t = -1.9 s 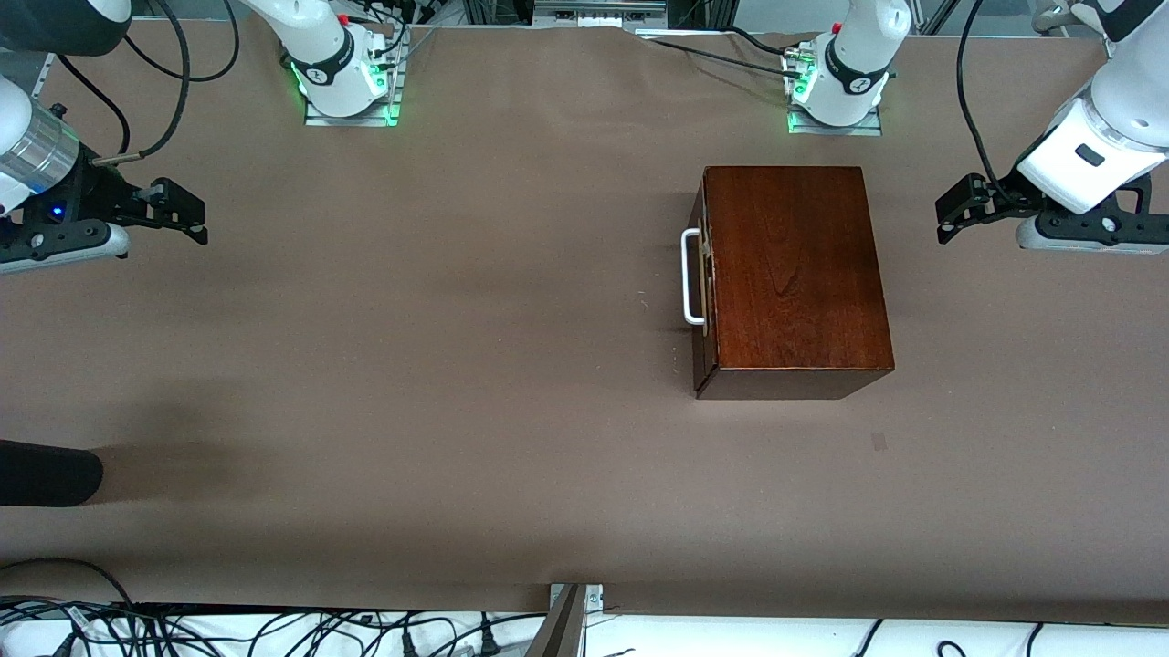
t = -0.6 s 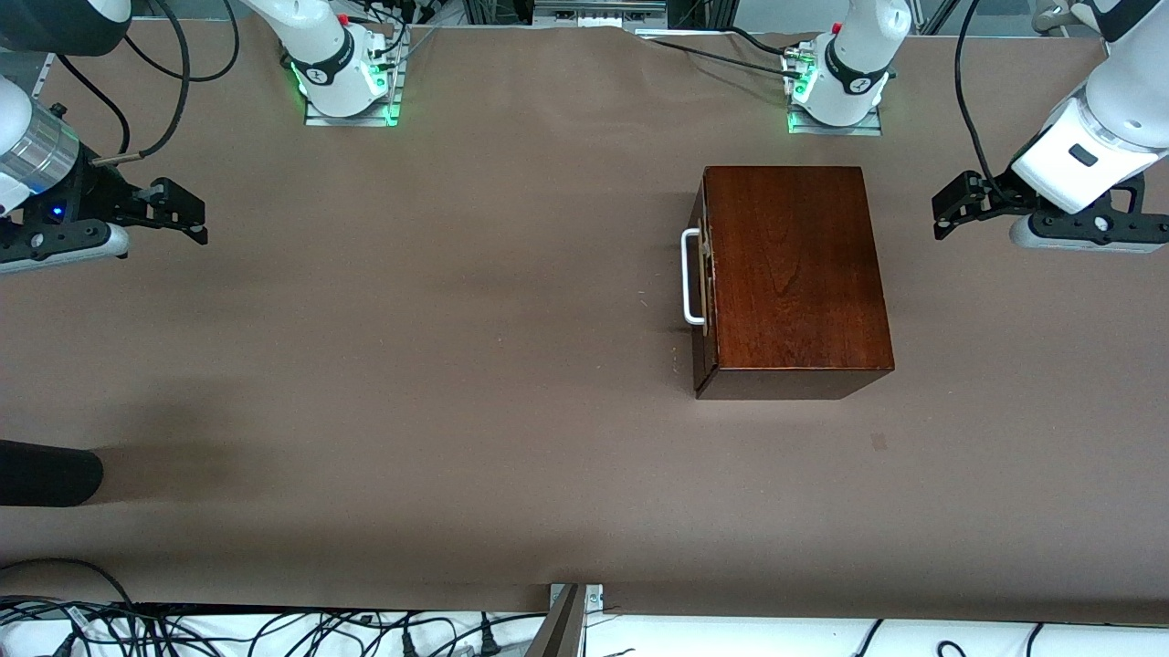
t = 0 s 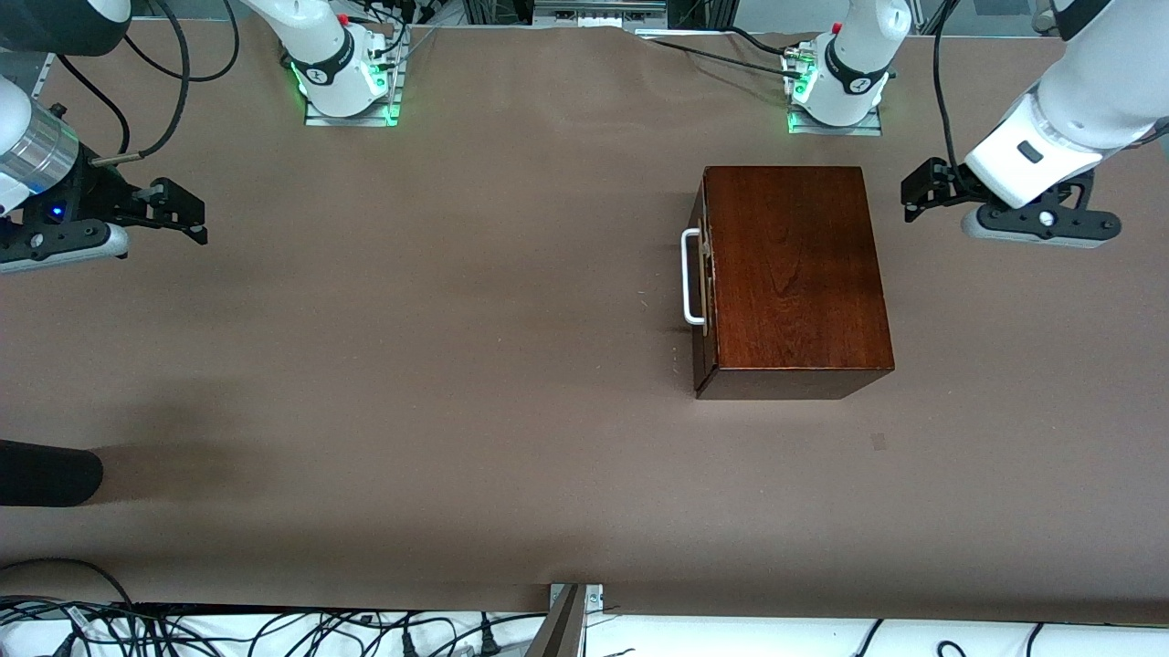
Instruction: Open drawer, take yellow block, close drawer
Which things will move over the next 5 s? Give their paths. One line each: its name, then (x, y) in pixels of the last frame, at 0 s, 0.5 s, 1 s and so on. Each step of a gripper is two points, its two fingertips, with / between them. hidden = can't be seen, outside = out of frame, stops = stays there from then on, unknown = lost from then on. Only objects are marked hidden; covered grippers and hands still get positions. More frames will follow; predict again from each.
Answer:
robot's left gripper: (910, 214)/(984, 221) (848, 213)/(920, 222) (682, 229)/(745, 228) (640, 252)/(694, 247) (652, 271)/(703, 266) (654, 273)/(704, 269) (654, 275)/(704, 271) (658, 281)/(707, 276) (661, 286)/(709, 281) (654, 287)/(702, 283) (652, 289)/(700, 285)

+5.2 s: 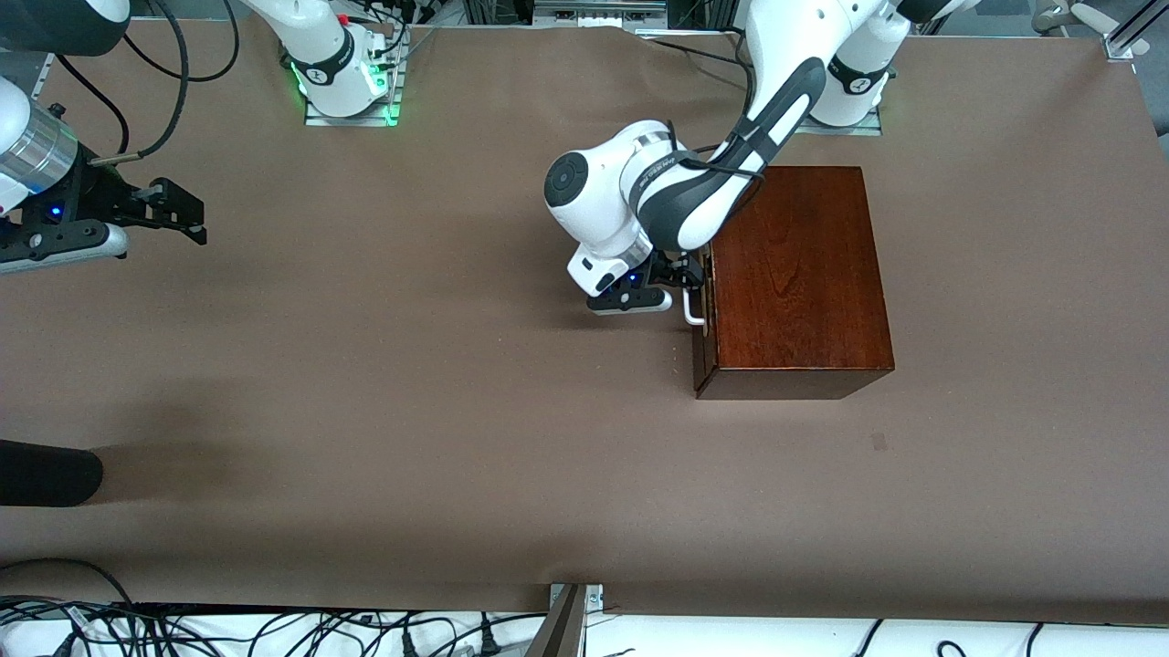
wooden drawer with white handle: (782, 281) (779, 281) (748, 281) (722, 281) (718, 281) stops
yellow block: hidden hidden (687, 265) (672, 265) (668, 265) stops
robot's left gripper: (645, 294)/(693, 290) (644, 296)/(691, 292) (605, 297)/(654, 294) (575, 289)/(625, 287) (569, 289)/(619, 287) (567, 271)/(620, 268) (671, 250)/(736, 245) (803, 271)/(879, 268) (931, 268)/(1011, 276) (967, 263)/(1046, 268) (961, 255)/(1038, 260)
robot's right gripper: (127, 251)/(200, 239) (127, 251)/(200, 239) (127, 251)/(200, 239) (127, 251)/(200, 239) (127, 251)/(200, 239) (127, 251)/(200, 239) (147, 257)/(218, 244) (275, 261)/(336, 234) (445, 227)/(493, 182) (602, 235)/(625, 186) (656, 261)/(664, 215)

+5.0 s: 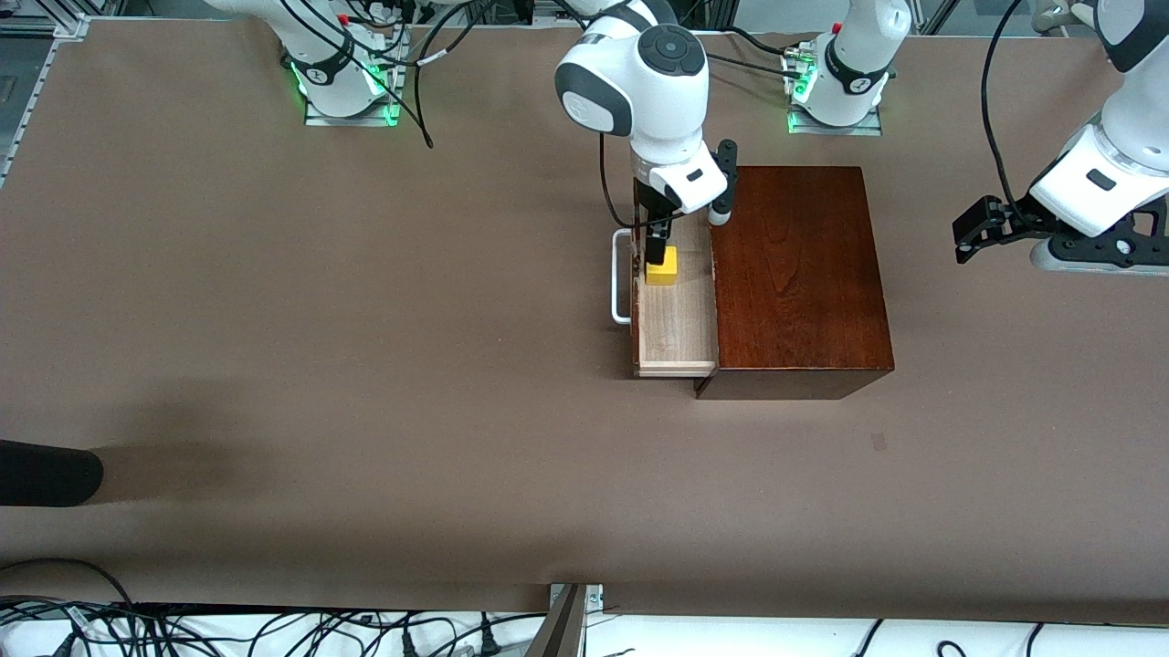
yellow block: (661, 265) (661, 265) (661, 265) (661, 265) (658, 263) (637, 248) (492, 290) (361, 322) (257, 339) (283, 330) (308, 323)
robot's left gripper: (961, 255)/(1038, 260) (959, 252)/(1036, 257) (953, 245)/(1030, 250) (952, 245)/(1029, 250) (952, 245)/(1029, 250) (952, 245)/(1029, 250) (951, 245)/(1028, 250) (909, 197)/(986, 215) (763, 159)/(820, 197) (628, 161)/(664, 210) (581, 191)/(592, 244)
robot's right gripper: (657, 262)/(664, 216) (655, 271)/(657, 227) (653, 277)/(655, 233) (657, 281)/(658, 238) (655, 281)/(656, 255) (650, 258)/(655, 230) (471, 307)/(495, 275) (301, 348)/(337, 319) (236, 345)/(270, 325) (265, 330)/(296, 320) (295, 319)/(323, 313)

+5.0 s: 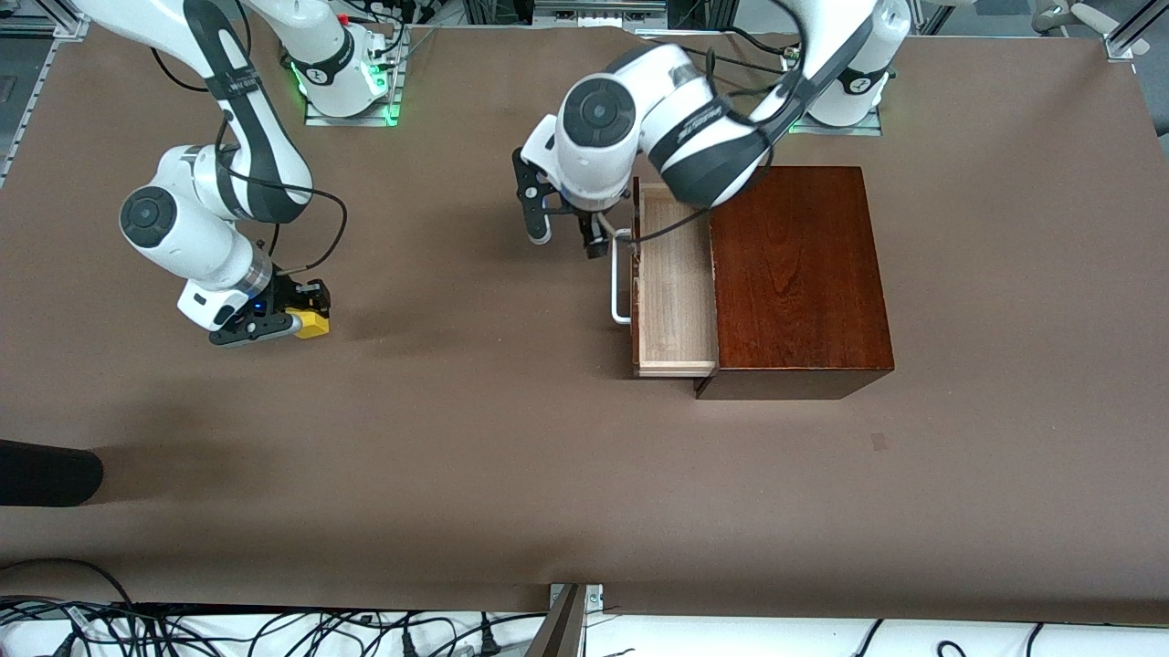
wooden drawer with white handle: (711, 281) (726, 281) (741, 281) (754, 281) (763, 281) (777, 281) stops
robot's left gripper: (581, 193)/(591, 246) (608, 243)/(601, 292) (635, 246)/(628, 296) (669, 242)/(666, 294) (684, 234)/(683, 287) (700, 238)/(699, 291) (710, 233)/(709, 287) (722, 233)/(726, 291) (842, 262)/(875, 325) (933, 257)/(997, 312) (995, 229)/(1073, 244)
robot's right gripper: (296, 319)/(324, 313) (310, 323)/(337, 319) (315, 322)/(342, 319) (274, 328)/(324, 319) (209, 293)/(265, 280) (182, 269)/(245, 259) (141, 255)/(212, 243) (128, 256)/(202, 245) stops

